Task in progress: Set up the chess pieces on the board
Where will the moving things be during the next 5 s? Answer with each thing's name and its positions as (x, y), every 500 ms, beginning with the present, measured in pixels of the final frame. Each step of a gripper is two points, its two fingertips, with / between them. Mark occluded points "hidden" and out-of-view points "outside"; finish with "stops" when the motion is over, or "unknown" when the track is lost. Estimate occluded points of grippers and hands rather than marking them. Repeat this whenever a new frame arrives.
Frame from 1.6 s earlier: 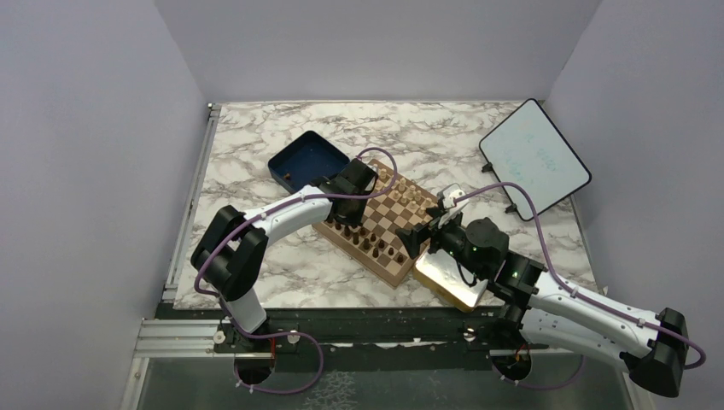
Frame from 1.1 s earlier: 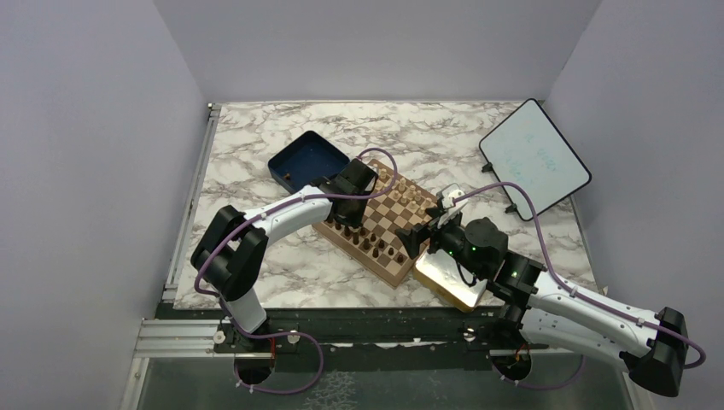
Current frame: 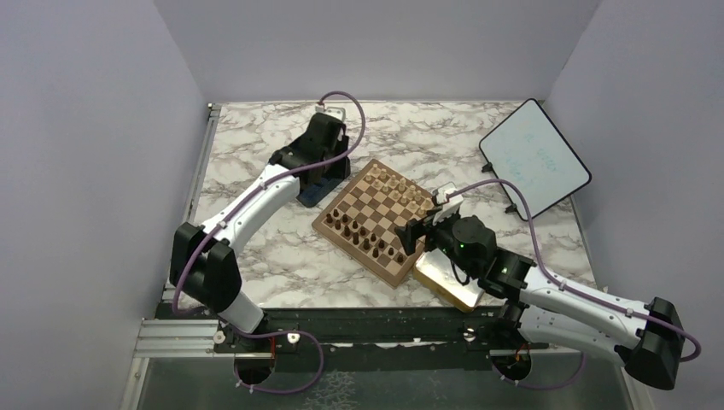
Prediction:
robot's left gripper: (324, 166)/(340, 168) (307, 161)/(322, 162) (320, 164)/(335, 166) (313, 171)/(327, 173) (296, 168)/(314, 171) (284, 173)/(303, 174) (282, 174)/(298, 177) (279, 172)/(294, 178) (280, 156)/(297, 155) (267, 173)/(283, 167) (275, 181)/(284, 177)
robot's right gripper: (396, 227)/(425, 211) (392, 228)/(420, 211) (395, 223)/(424, 206) (398, 219)/(428, 200) (399, 216)/(431, 199) (405, 184)/(438, 169) (410, 188)/(443, 171) (412, 192)/(445, 174) (407, 195)/(439, 176) (401, 194)/(433, 176) (392, 196)/(420, 178)

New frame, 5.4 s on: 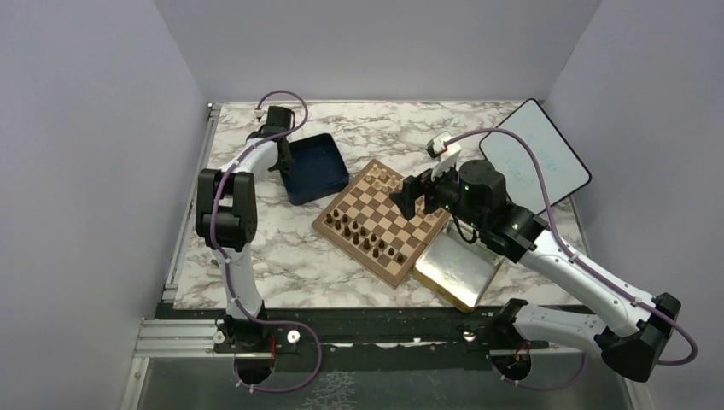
dark brown chess piece: (286, 173) (291, 157) (300, 148) (304, 149) (307, 149) (307, 148) (307, 148) (307, 148) (307, 148) hidden hidden
dark brown chess piece: hidden (292, 154) (302, 146) (308, 146) (311, 145) (311, 144) (311, 144) (311, 144) (311, 144) hidden hidden
robot's left gripper: (277, 167)/(277, 167) (286, 152)/(286, 152) (295, 142)/(295, 142) (304, 142)/(304, 142) (303, 133)/(305, 135) (298, 117)/(307, 121) (305, 143)/(310, 145) (302, 141)/(307, 143) (303, 147)/(308, 149) (303, 151)/(309, 153) (305, 153)/(307, 153)

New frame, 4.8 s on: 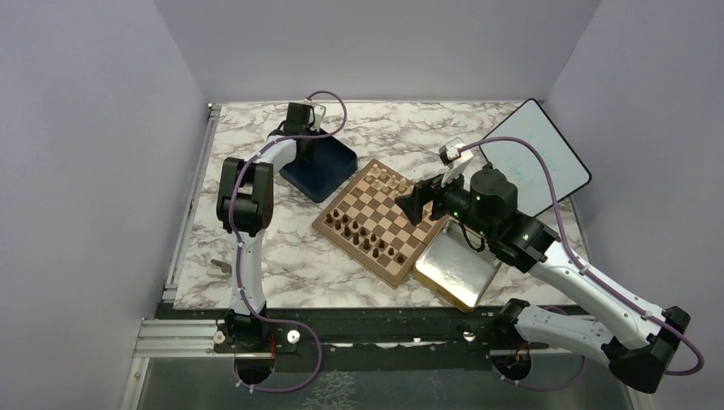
dark brown chess piece: hidden hidden (310, 148) (331, 171) (359, 202) (364, 214) (367, 216) (369, 212) (370, 209) (369, 207) (360, 206)
robot's left gripper: (303, 152)/(309, 154) (306, 153)/(306, 153) (304, 145)/(304, 145) (330, 170)/(330, 170) (356, 209)/(356, 209) (362, 218)/(362, 218) (365, 220)/(365, 220) (365, 215)/(365, 215) (363, 204)/(363, 204) (362, 202)/(362, 202) (355, 203)/(355, 203)
robot's right gripper: (396, 198)/(422, 182) (401, 201)/(427, 186) (401, 204)/(428, 189) (399, 210)/(415, 193) (386, 226)/(391, 200) (373, 216)/(374, 195) (368, 222)/(366, 206) (367, 213)/(367, 212) (366, 209)/(367, 207) (364, 210)/(366, 206) (384, 233)/(398, 216)

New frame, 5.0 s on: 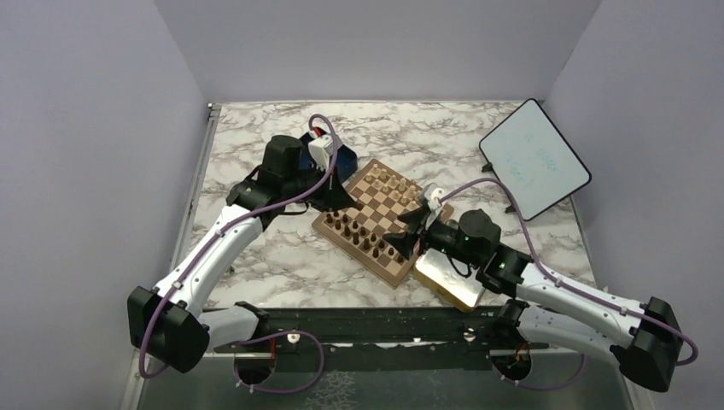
dark brown chess piece: (360, 206) (372, 227) hidden hidden hidden hidden hidden hidden (385, 258) stops
robot's left gripper: (355, 203)/(355, 203) (371, 221)/(371, 221) (383, 240)/(383, 240) (385, 253)/(385, 253) (385, 256)/(385, 256) (386, 257)/(386, 257) (387, 257)/(387, 257) (383, 257)/(387, 260) (387, 243)/(397, 250) (349, 178)/(363, 182) (310, 148)/(323, 147)
robot's right gripper: (384, 234)/(397, 216) (417, 216)/(439, 212) (430, 211)/(452, 209) (442, 211)/(464, 211) (447, 211)/(469, 212) (449, 212)/(471, 214) (450, 212)/(472, 214) (450, 212)/(472, 214) (449, 216)/(472, 217) (437, 221)/(459, 221) (432, 224)/(454, 223)

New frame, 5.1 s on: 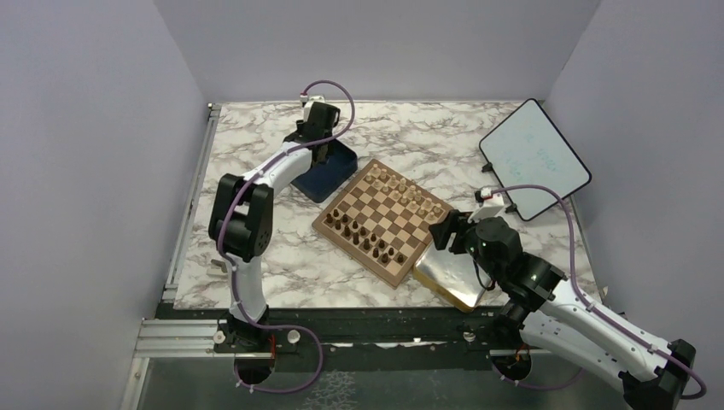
dark brown chess piece: hidden hidden hidden hidden hidden hidden hidden (340, 168) (371, 212) (378, 231) (380, 234)
robot's left gripper: (311, 148)/(323, 147) (308, 141)/(314, 139) (304, 145)/(310, 142) (306, 149)/(313, 145) (311, 147)/(312, 147) (312, 155)/(313, 154) (320, 155)/(322, 155) (340, 170)/(342, 170) (373, 218)/(374, 219) (376, 233)/(376, 234) (378, 237)/(379, 237)
robot's right gripper: (431, 225)/(452, 224) (429, 223)/(450, 222) (428, 223)/(449, 222) (429, 224)/(450, 223) (431, 224)/(451, 223) (430, 226)/(450, 225) (421, 224)/(442, 219) (401, 222)/(416, 201) (384, 234)/(385, 214) (382, 234)/(382, 217) (380, 237)/(379, 222)

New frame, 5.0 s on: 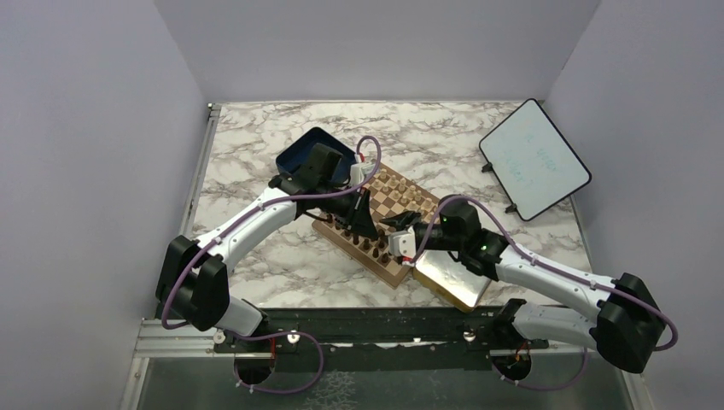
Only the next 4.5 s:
dark brown chess piece: (380, 234) (380, 232) (381, 227) (381, 227) (382, 227) (381, 217) (383, 206) (384, 203) (384, 204) (376, 211)
robot's left gripper: (378, 237)/(379, 237) (378, 236)/(378, 236) (378, 227)/(379, 228) (379, 229)/(380, 229) (378, 230)/(379, 231) (373, 209)/(380, 213) (372, 196)/(383, 201) (379, 196)/(383, 198) (381, 197)/(382, 198) (371, 204)/(372, 205)
robot's right gripper: (380, 237)/(379, 222) (380, 232)/(380, 232) (382, 242)/(382, 230) (382, 231)/(383, 213) (379, 228)/(378, 225) (379, 221)/(380, 219) (381, 207)/(382, 205) (381, 205)/(382, 203) (380, 207)/(384, 201) (395, 210)/(412, 201)

